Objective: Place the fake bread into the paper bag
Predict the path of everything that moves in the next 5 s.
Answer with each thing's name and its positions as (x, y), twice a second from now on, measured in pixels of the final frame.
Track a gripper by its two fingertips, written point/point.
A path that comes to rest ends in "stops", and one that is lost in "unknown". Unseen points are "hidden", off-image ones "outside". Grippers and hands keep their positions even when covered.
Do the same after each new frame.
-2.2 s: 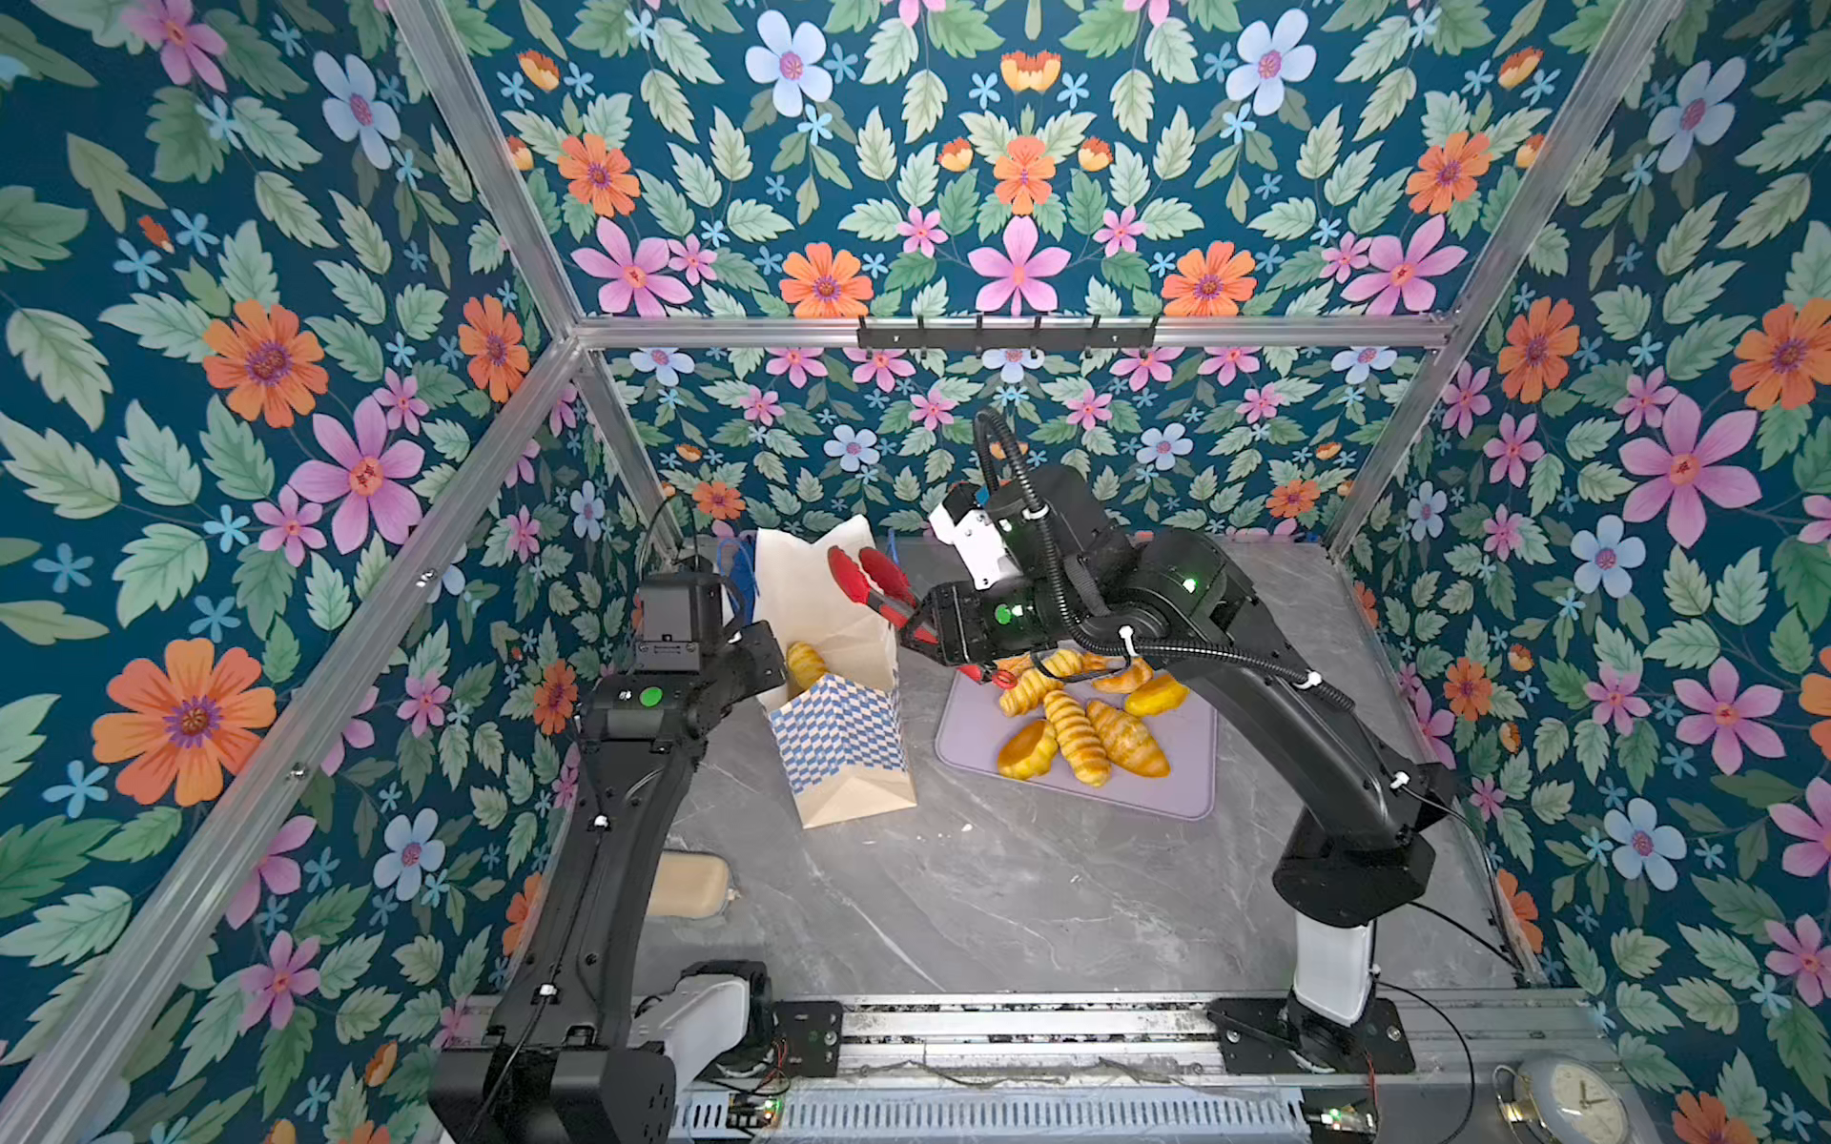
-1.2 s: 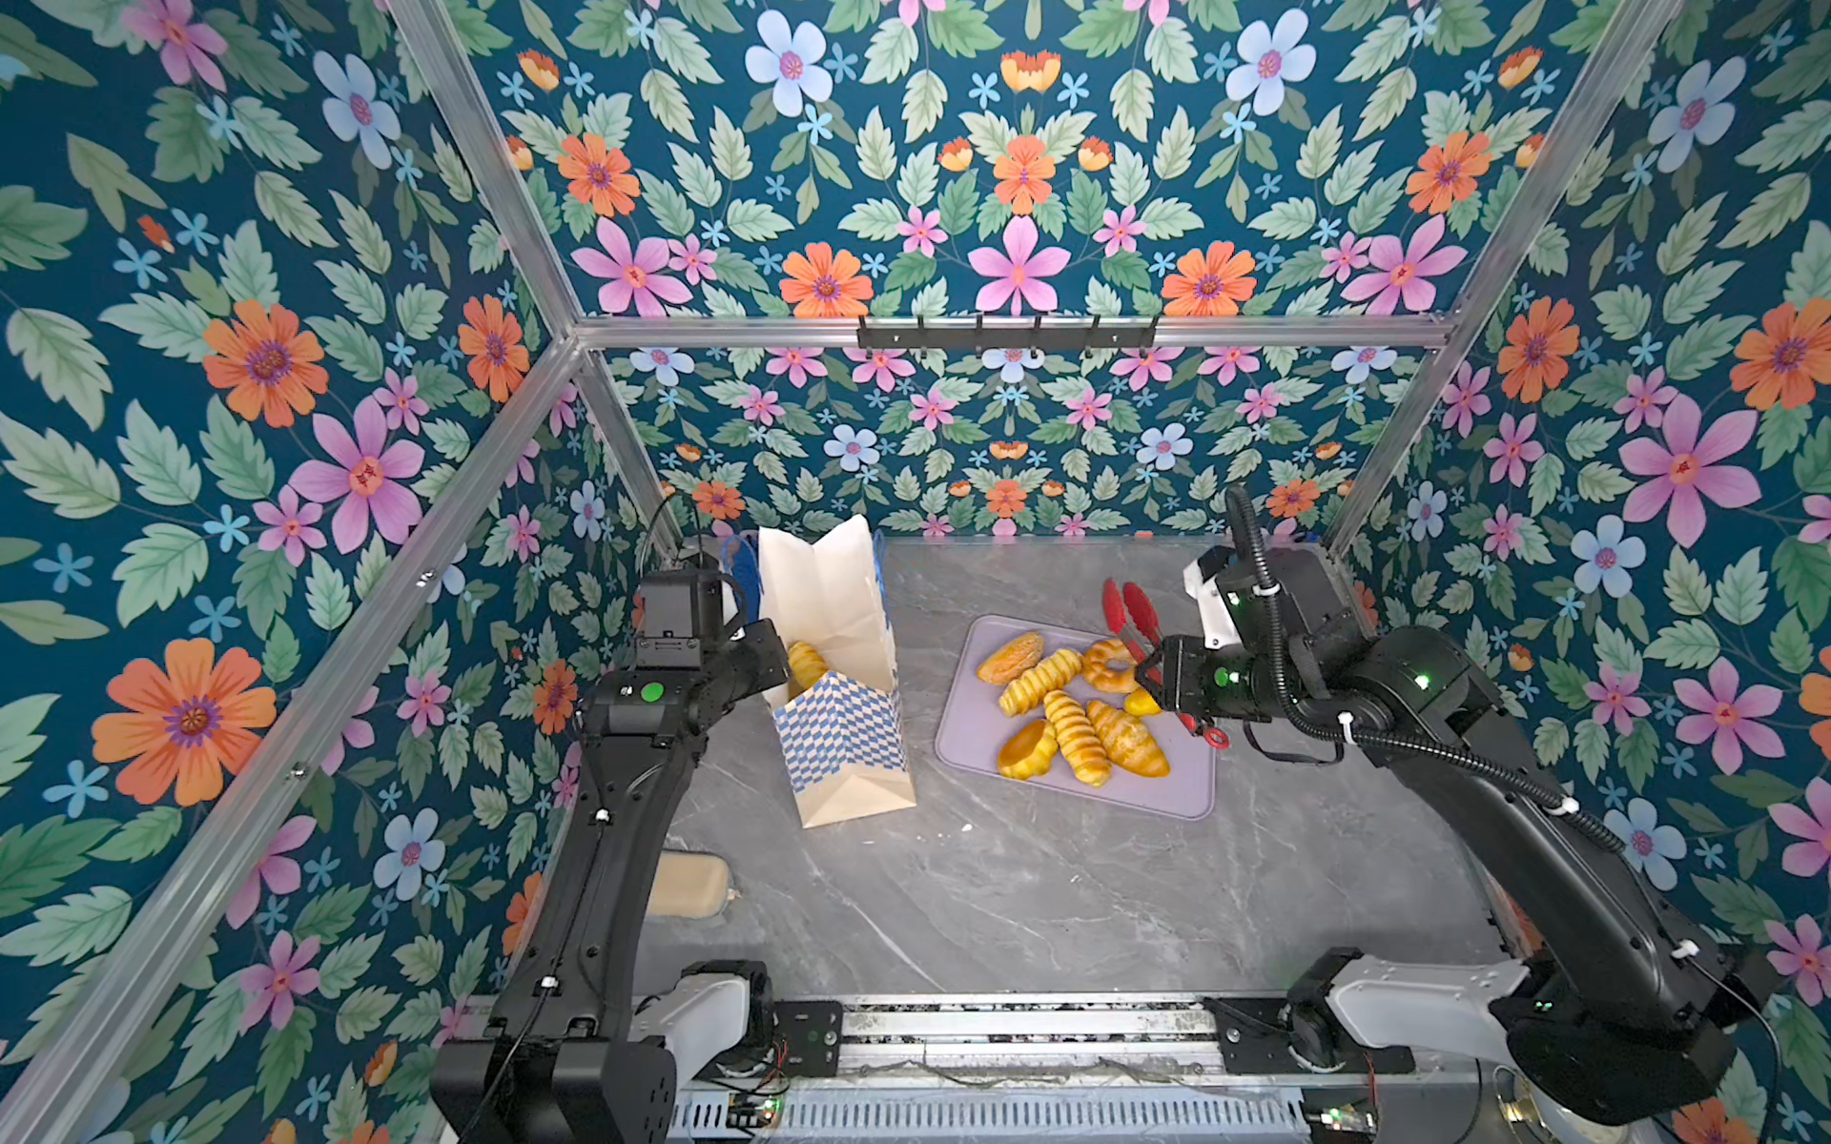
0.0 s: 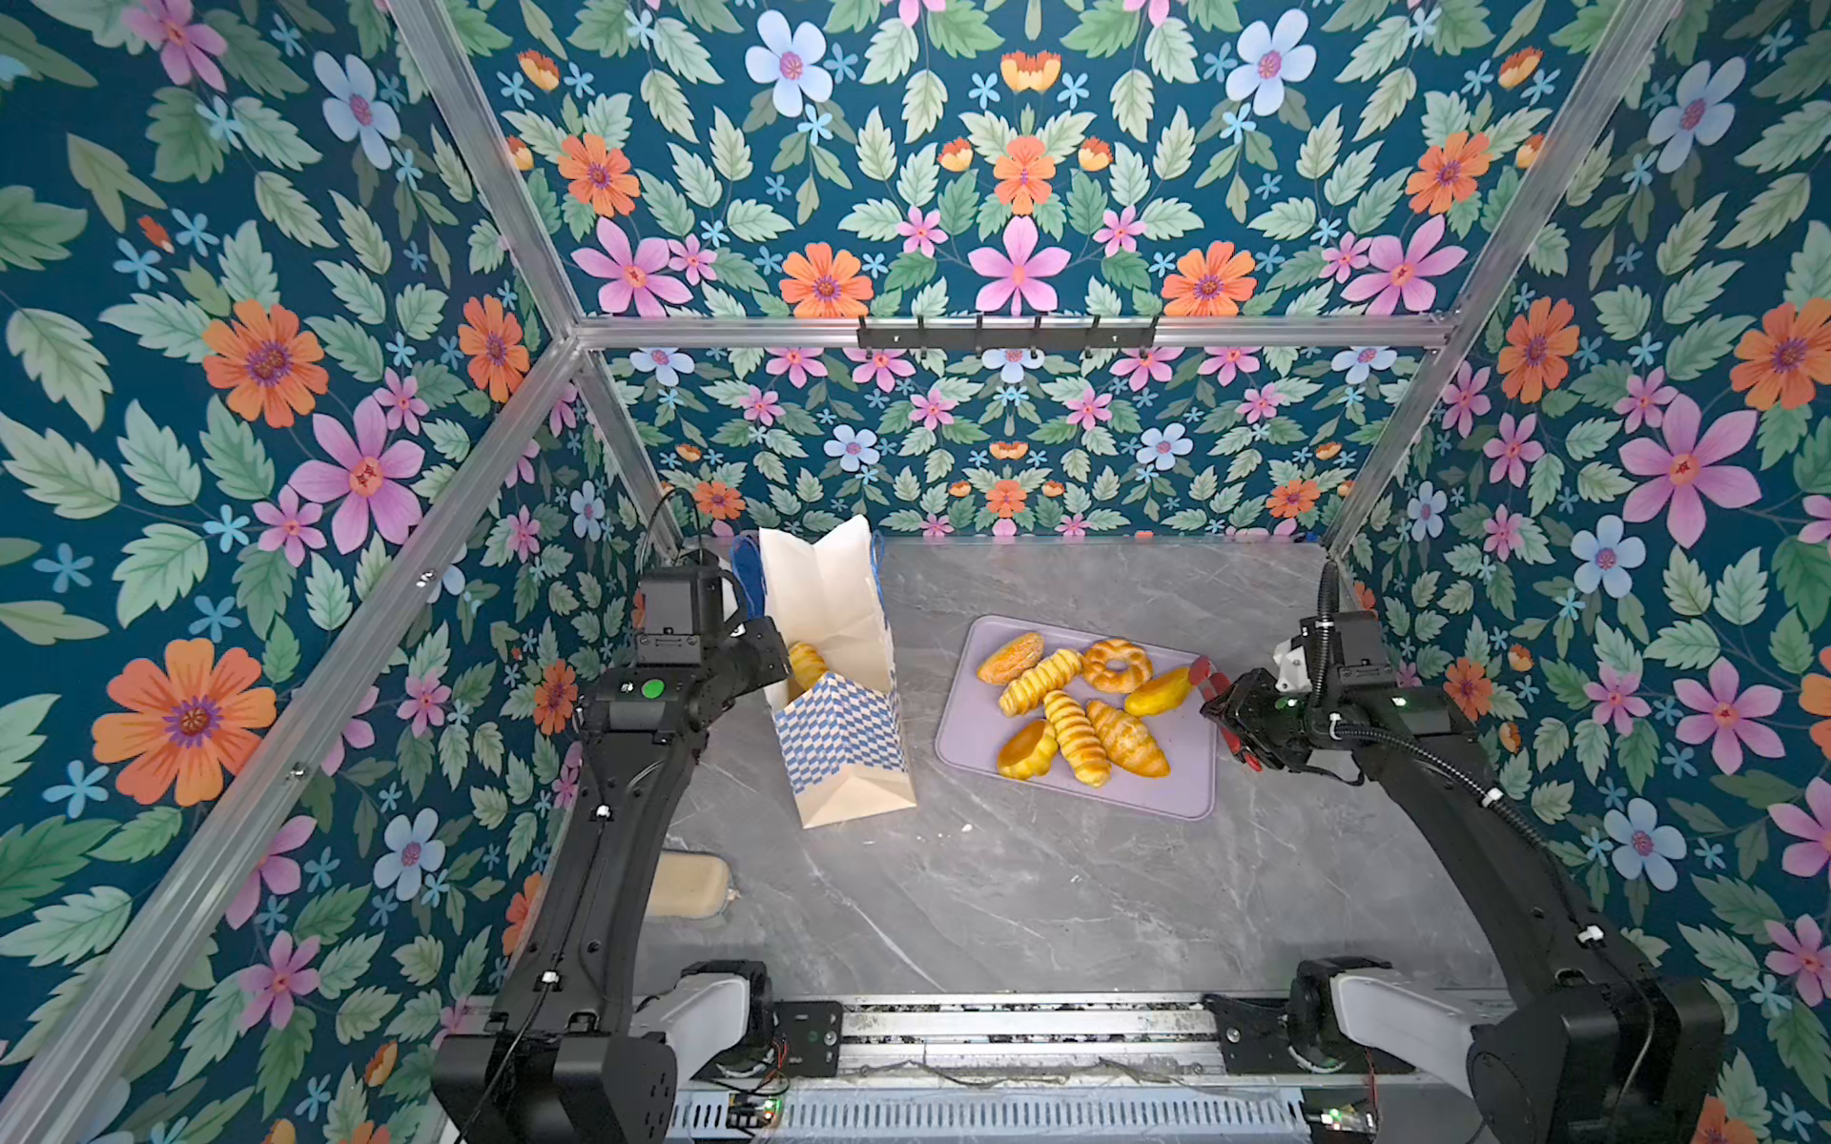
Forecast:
red tongs: (1224, 709) (1216, 709) (1204, 706) (1201, 703) (1202, 700) (1221, 697) (1233, 686) (1233, 655) (1192, 609) (1127, 571) (1048, 532)
smooth yellow bread: (1159, 692) (1156, 692) (1153, 695) (1153, 695) (1157, 693) (1175, 683) (1184, 664) (1179, 623) (1125, 573) (1051, 531) (965, 491)
right gripper: (1204, 715)/(1227, 692) (1196, 709)/(1219, 686) (1187, 706)/(1210, 684) (1186, 705)/(1205, 685) (1188, 704)/(1205, 687) (1206, 708)/(1223, 690) (1220, 700)/(1237, 683) (1222, 669)/(1239, 655) (1180, 628)/(1197, 613) (1120, 594)/(1137, 577) (1047, 561)/(1064, 542)

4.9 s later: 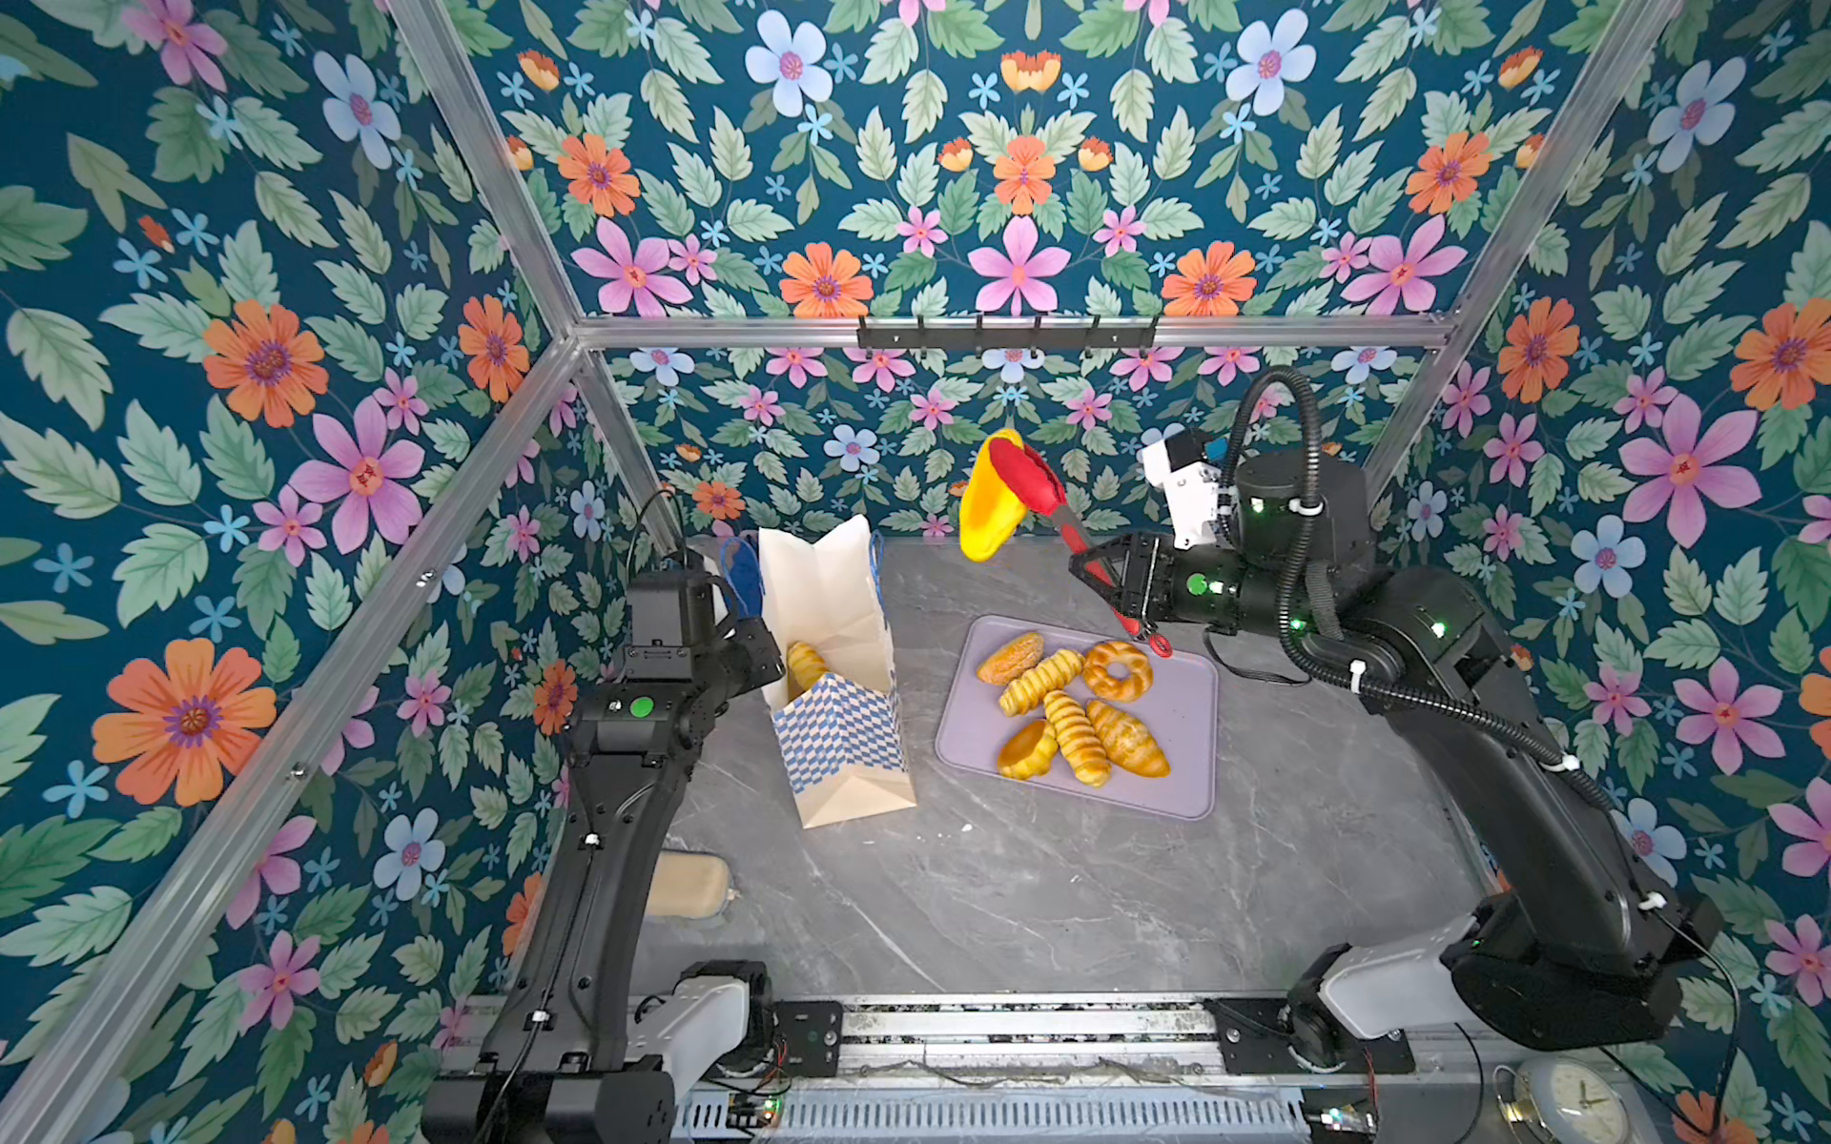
red tongs: (1076, 541) (951, 522) (895, 537) (882, 561) (890, 587) (911, 599) (912, 590) (907, 577) (926, 560) (1035, 561) (1165, 629)
smooth yellow bread: (993, 498) (870, 486) (826, 511) (823, 543) (838, 572) (862, 587) (870, 615) (873, 647) (875, 666) stops
right gripper: (1073, 566)/(1090, 549) (953, 553)/(970, 535) (900, 568)/(917, 551) (886, 590)/(903, 573) (891, 609)/(908, 591) (899, 614)/(919, 597) (900, 609)/(922, 590) (899, 602)/(923, 581) (919, 592)/(946, 569) (1022, 594)/(1052, 572) (1143, 647)/(1171, 627)

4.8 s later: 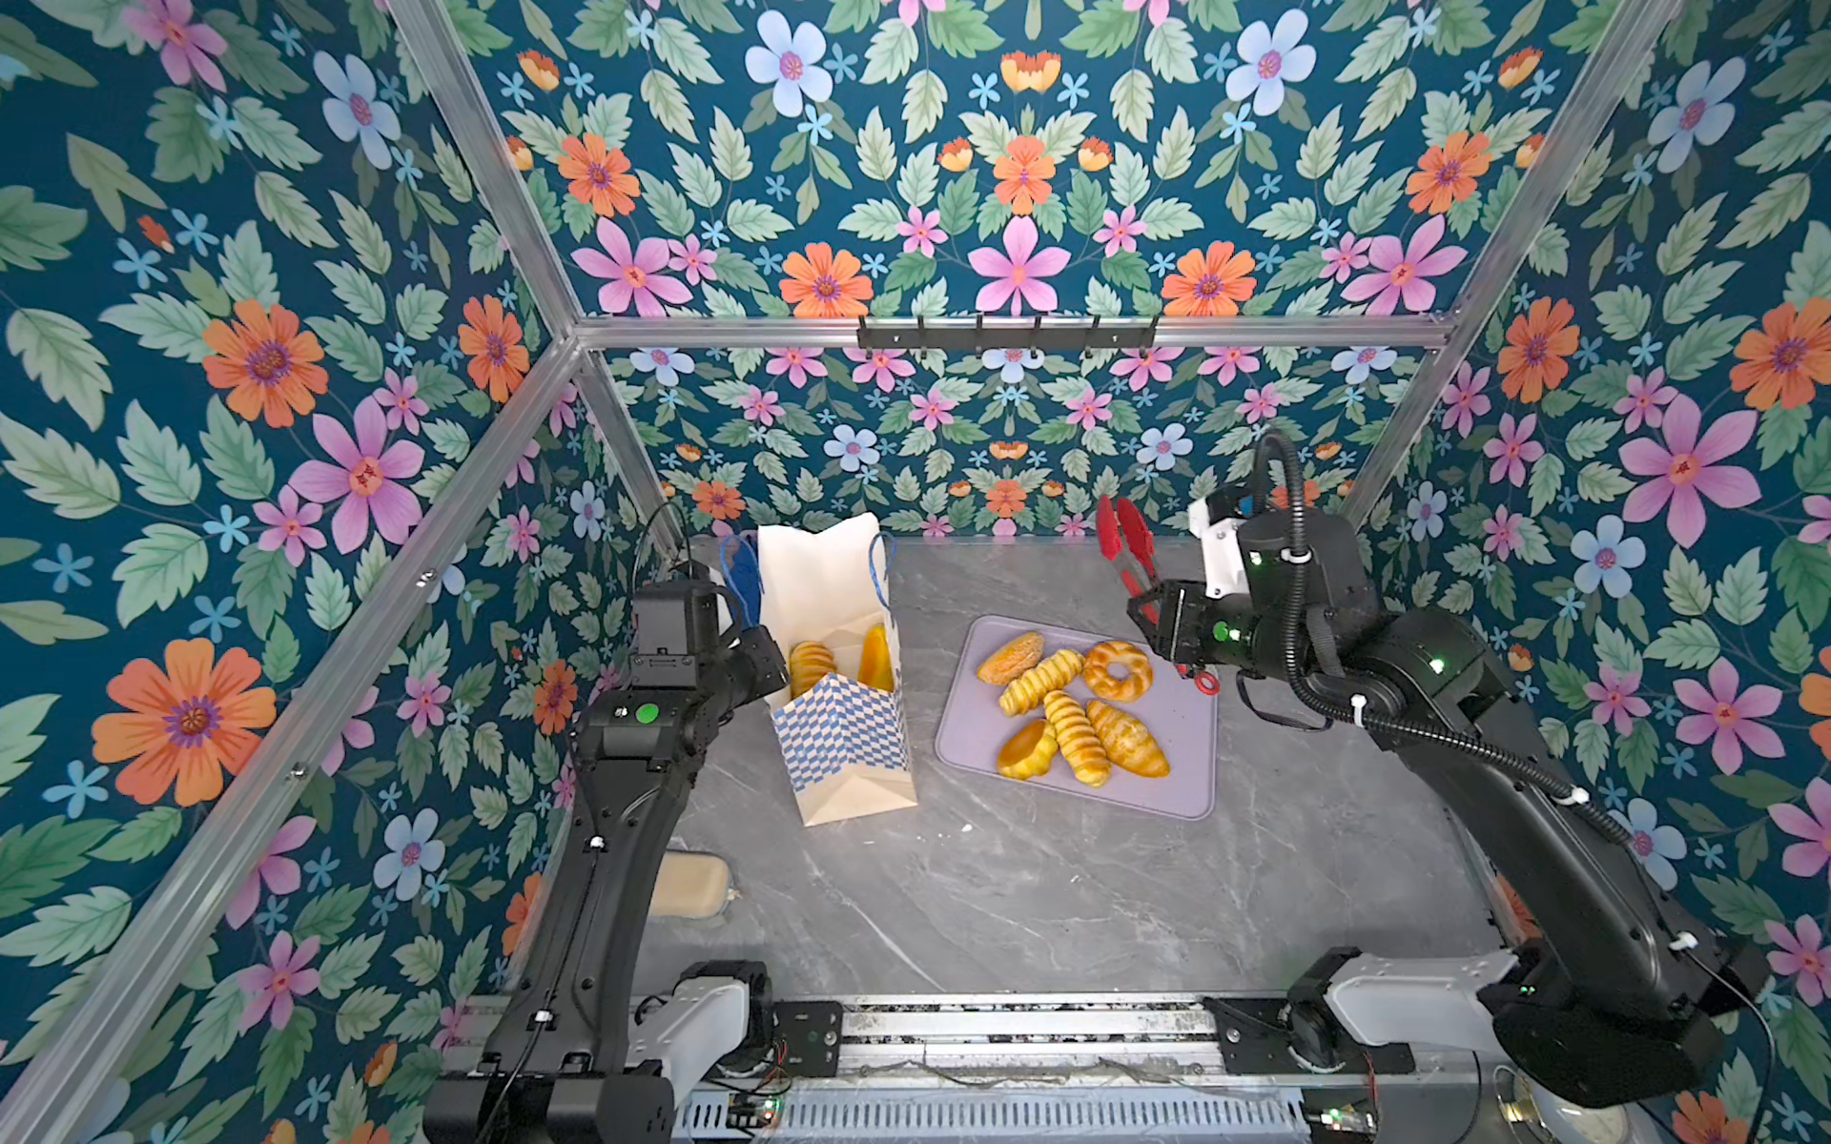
red tongs: (1150, 583) (1164, 670) (1137, 690) (1113, 674) (1102, 666) (1098, 661) (1097, 663) (1096, 665) (1097, 661) (1104, 655) (1115, 655)
right gripper: (1130, 609)/(1162, 589) (1142, 682)/(1168, 662) (1117, 698)/(1143, 676) (1094, 682)/(1120, 656) (1085, 673)/(1111, 646) (1081, 669)/(1107, 642) (1081, 671)/(1103, 646) (1081, 672)/(1100, 650) (1084, 669)/(1101, 649) (1092, 665)/(1109, 645) (1099, 663)/(1118, 641)

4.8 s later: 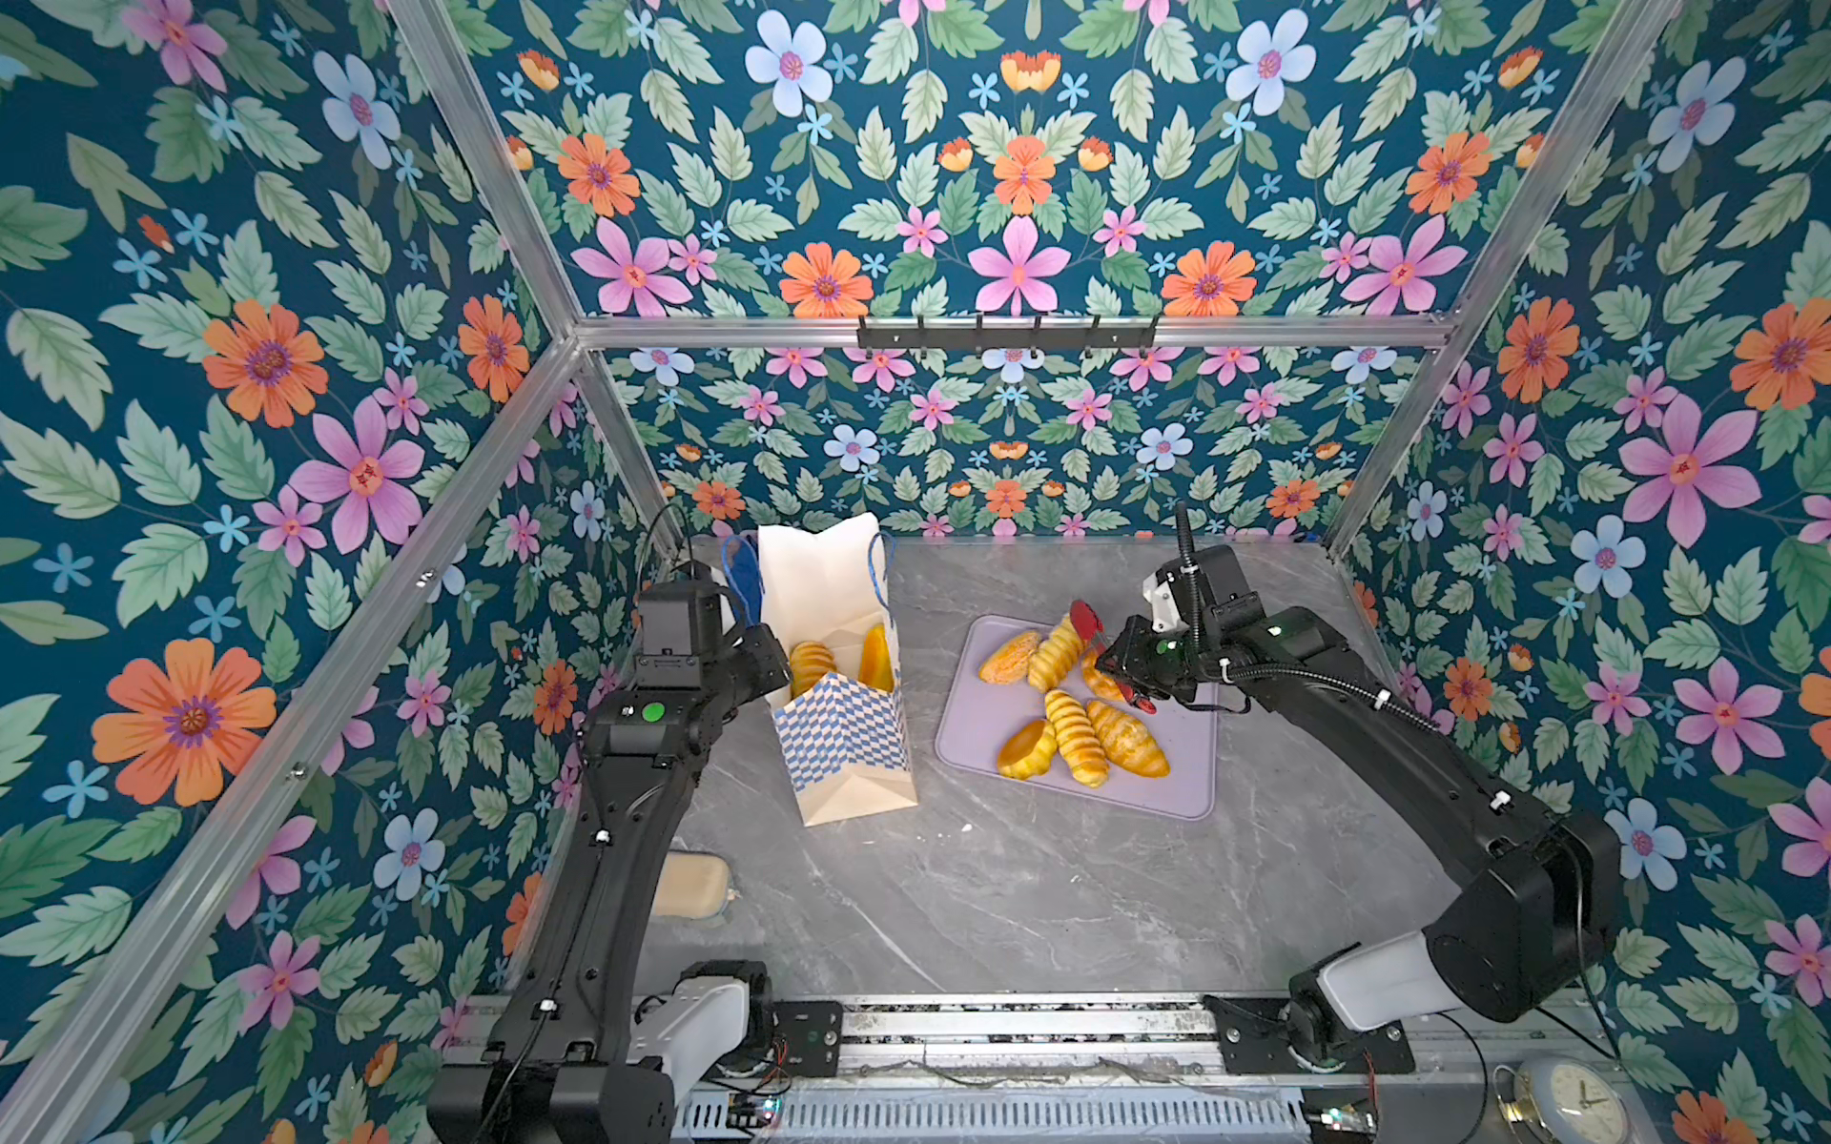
red tongs: (1113, 655) (1117, 655) (1110, 648) (1101, 643) (1097, 648) (1107, 650) (1120, 637) (1127, 618) (1124, 595) (1090, 561) (1004, 543)
ridged yellow bread loaf: (1059, 652) (1063, 654) (1063, 657) (1060, 660) (1060, 661) (1066, 659) (1076, 637) (1084, 609) (1070, 578) (1021, 532) (916, 512)
right gripper: (1099, 664)/(1116, 643) (1099, 661)/(1122, 637) (1092, 652)/(1117, 628) (1084, 646)/(1108, 623) (1083, 651)/(1103, 628) (1093, 656)/(1110, 634) (1107, 646)/(1124, 627) (1119, 632)/(1136, 615) (1119, 612)/(1136, 595) (1087, 583)/(1104, 566) (1007, 574)/(1025, 557)

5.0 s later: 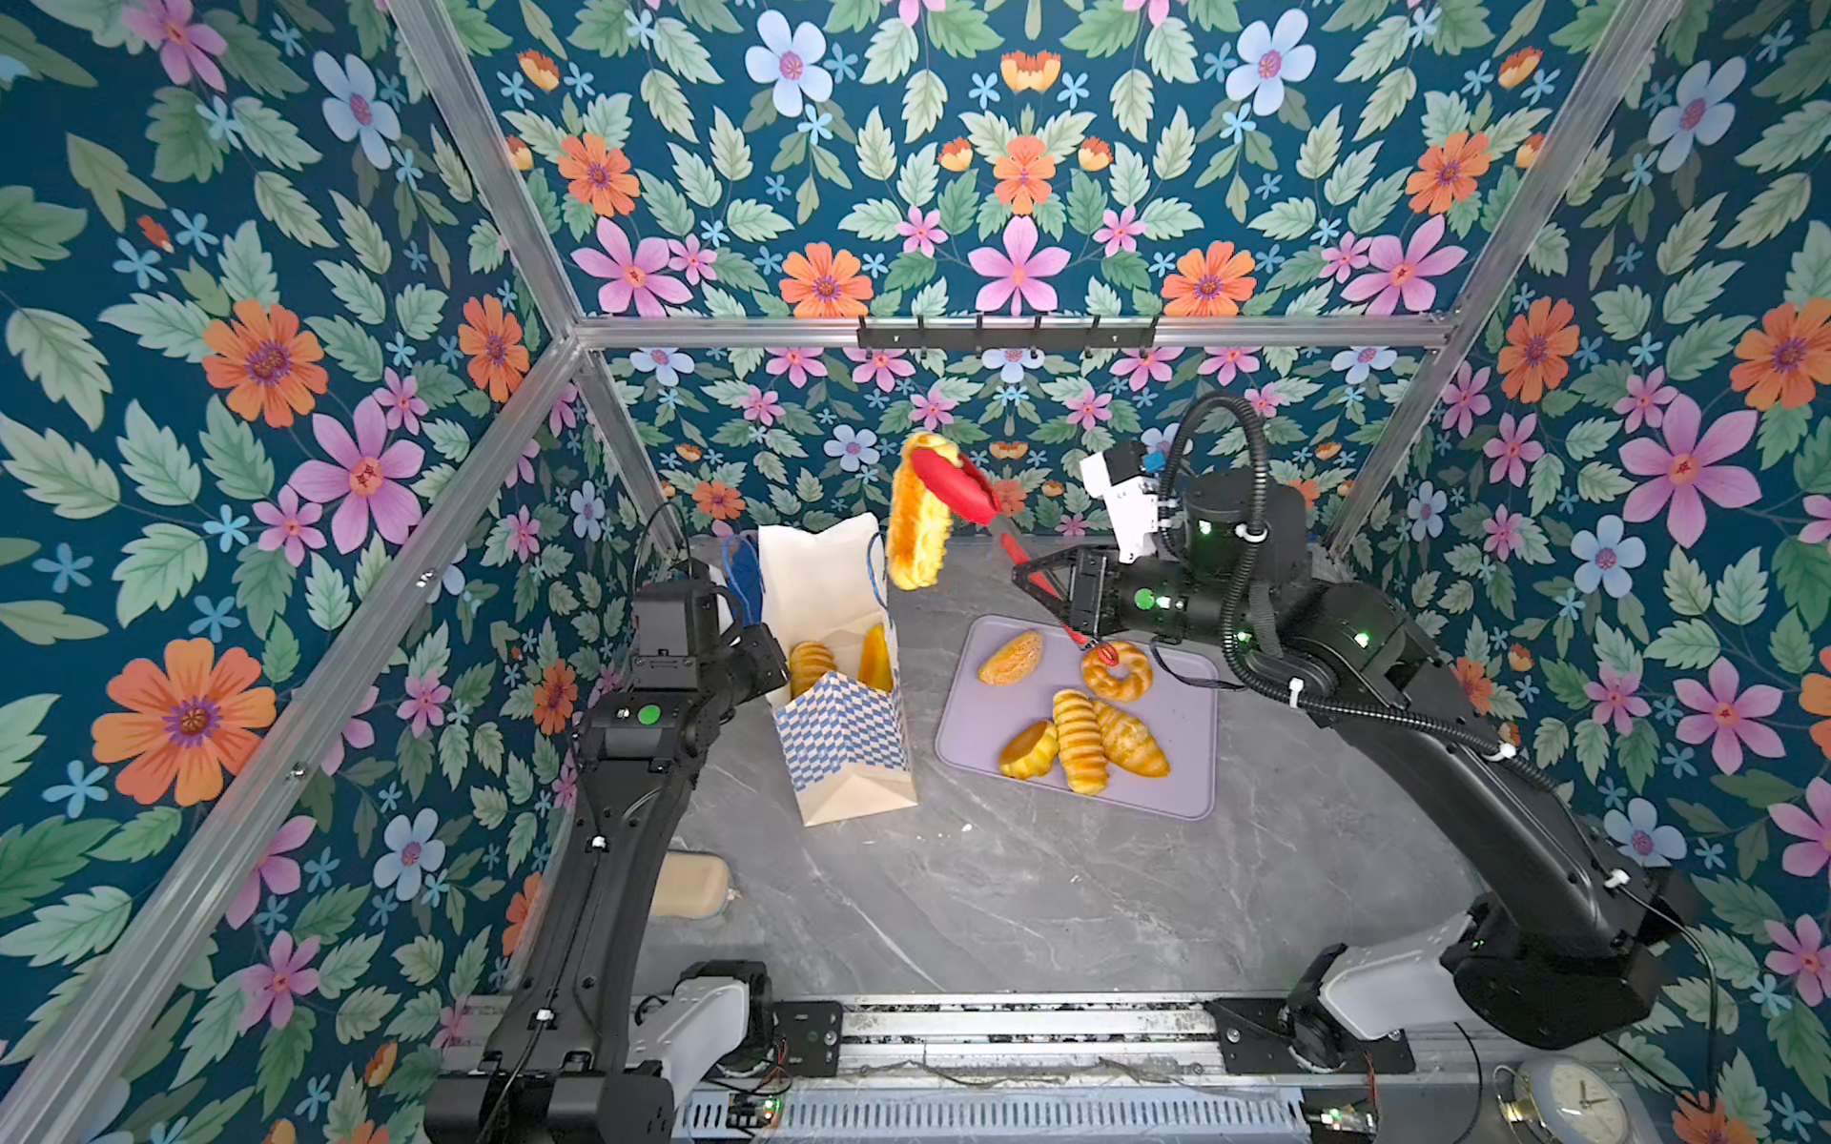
red tongs: (1010, 543) (928, 534) (881, 544) (879, 577) (900, 600) (906, 596) (902, 588) (906, 574) (994, 554) (1118, 571) (1132, 642)
ridged yellow bread loaf: (921, 512) (849, 508) (817, 525) (828, 563) (853, 586) (864, 584) hidden hidden hidden hidden hidden
right gripper: (1013, 575)/(1030, 558) (935, 565)/(952, 548) (889, 573)/(906, 556) (888, 598)/(905, 581) (900, 614)/(918, 597) (901, 615)/(921, 593) (896, 613)/(921, 587) (900, 604)/(930, 577) (980, 586)/(1015, 564) (1095, 598)/(1130, 578) (1109, 659)/(1141, 639)

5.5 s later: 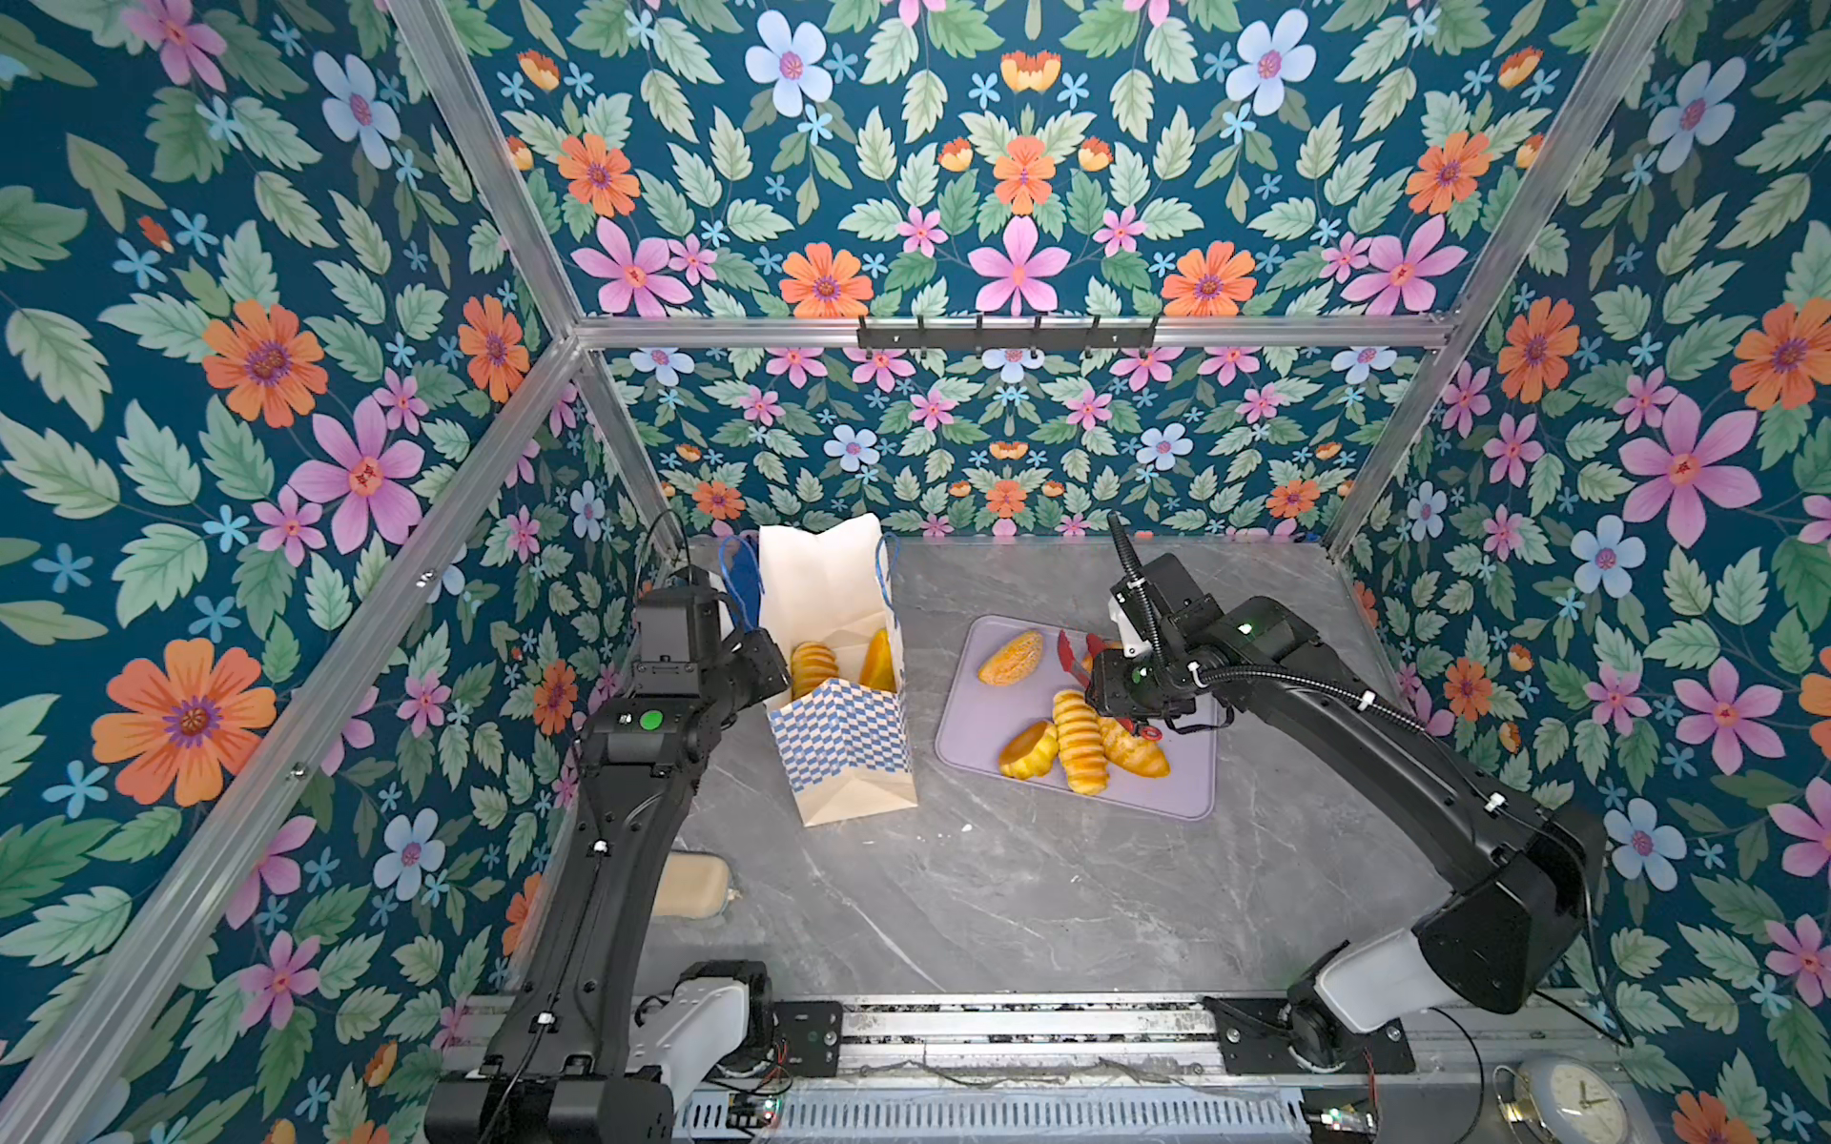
red tongs: (1110, 681) (1096, 695) (1081, 704) (1076, 709) (1081, 709) (1088, 697) (1095, 685) (1105, 672) (1119, 656) (1128, 634) (1135, 609)
striped spiral bread loaf: (1079, 741) (1079, 741) (1079, 741) (1079, 741) (1079, 741) (1081, 726) (1083, 712) (1088, 696) (1094, 675) (1100, 651) (1099, 621)
right gripper: (1087, 689)/(1116, 669) (1079, 704)/(1107, 681) (1064, 706)/(1093, 686) (1059, 709)/(1087, 692) (1064, 709)/(1087, 695) (1073, 699)/(1095, 684) (1082, 689)/(1103, 673) (1094, 678)/(1114, 661) (1109, 664)/(1129, 646) (1122, 647)/(1142, 630) (1127, 627)/(1147, 610)

